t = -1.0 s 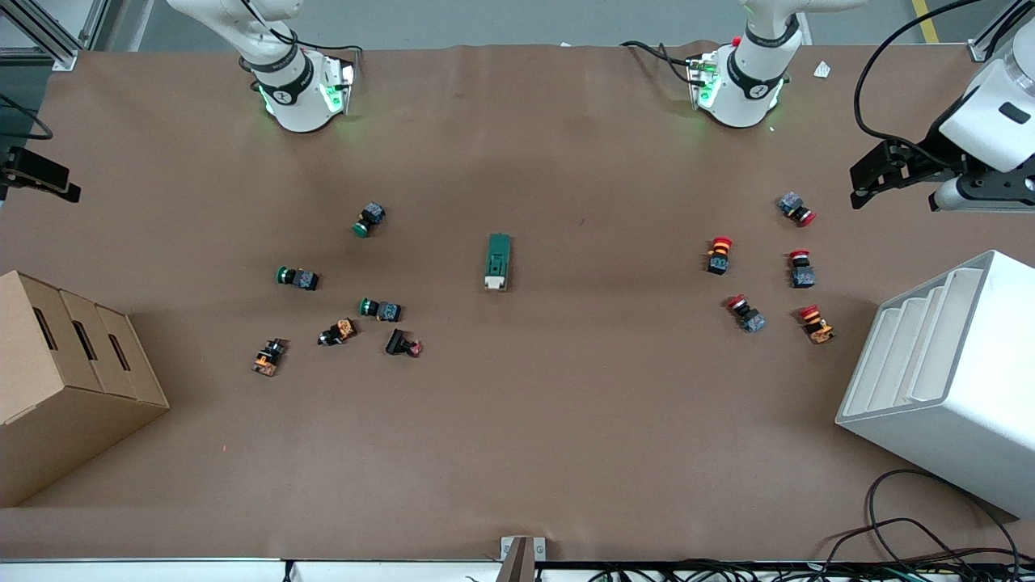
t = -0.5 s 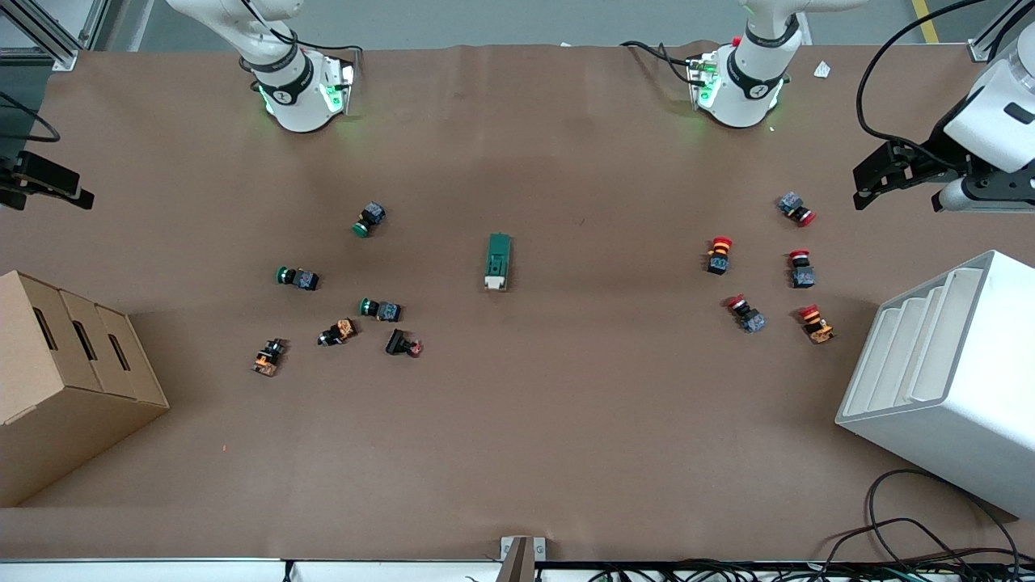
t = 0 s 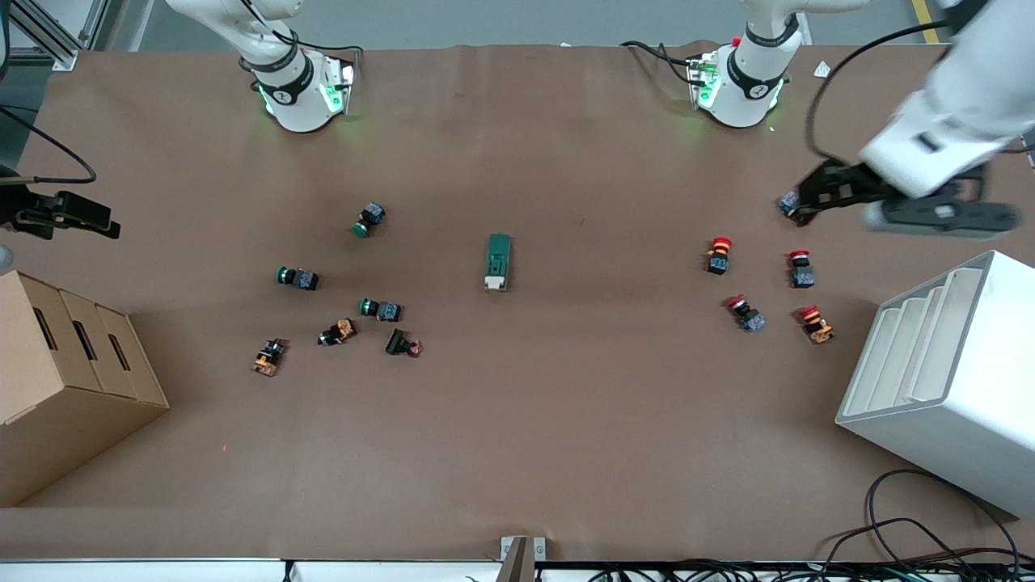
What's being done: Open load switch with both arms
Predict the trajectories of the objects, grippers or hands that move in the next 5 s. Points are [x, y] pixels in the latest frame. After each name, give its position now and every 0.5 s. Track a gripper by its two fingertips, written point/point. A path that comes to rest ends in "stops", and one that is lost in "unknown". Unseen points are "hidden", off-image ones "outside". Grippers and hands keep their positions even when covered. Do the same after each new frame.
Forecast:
robot's left gripper: [806, 220]/[876, 225] [599, 228]/[657, 226] [484, 204]/[531, 195] [468, 209]/[507, 199] [475, 222]/[514, 219] [482, 235]/[521, 236] stops
robot's right gripper: [55, 234]/[117, 232] [63, 220]/[120, 234] [204, 229]/[239, 270] [369, 288]/[381, 336] [431, 308]/[439, 353] [472, 272]/[479, 312] [484, 256]/[490, 296] [488, 232]/[496, 273] [499, 208]/[510, 250] [490, 236]/[499, 279] [485, 225]/[495, 266]

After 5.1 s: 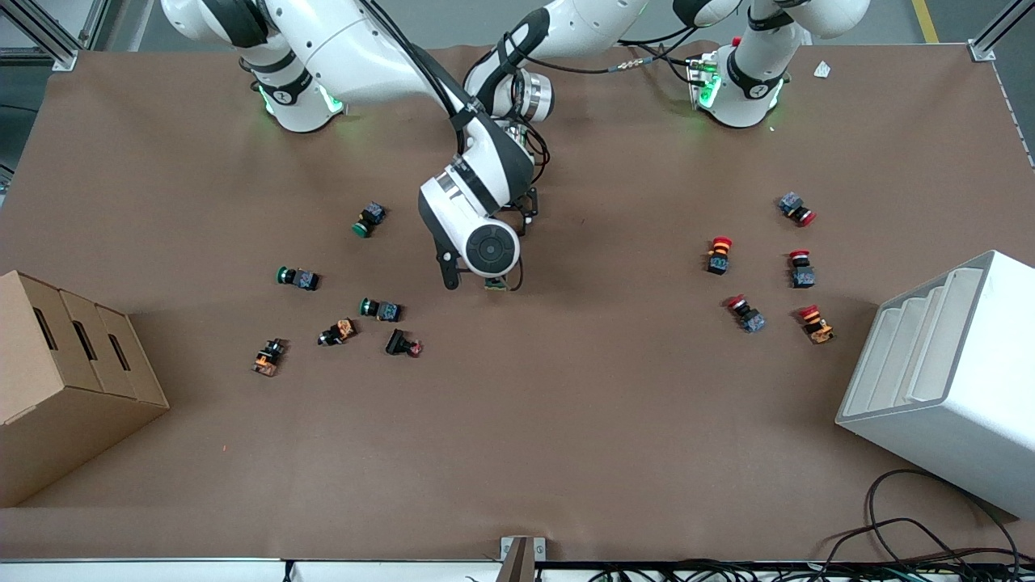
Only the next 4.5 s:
robot's left gripper: [483, 234]/[522, 235] [483, 234]/[522, 235] [483, 234]/[522, 235] [480, 234]/[519, 236] [466, 226]/[506, 221] [468, 221]/[513, 207] [571, 250]/[628, 233] [677, 248]/[745, 242] [765, 208]/[837, 216] [802, 195]/[873, 204]
robot's right gripper: [486, 222]/[495, 263] [487, 210]/[499, 249] [478, 212]/[493, 252] [321, 273]/[359, 308] [167, 317]/[221, 326] [33, 315]/[100, 314] [11, 283]/[80, 284] outside/[67, 240] outside/[66, 191] outside/[61, 169]

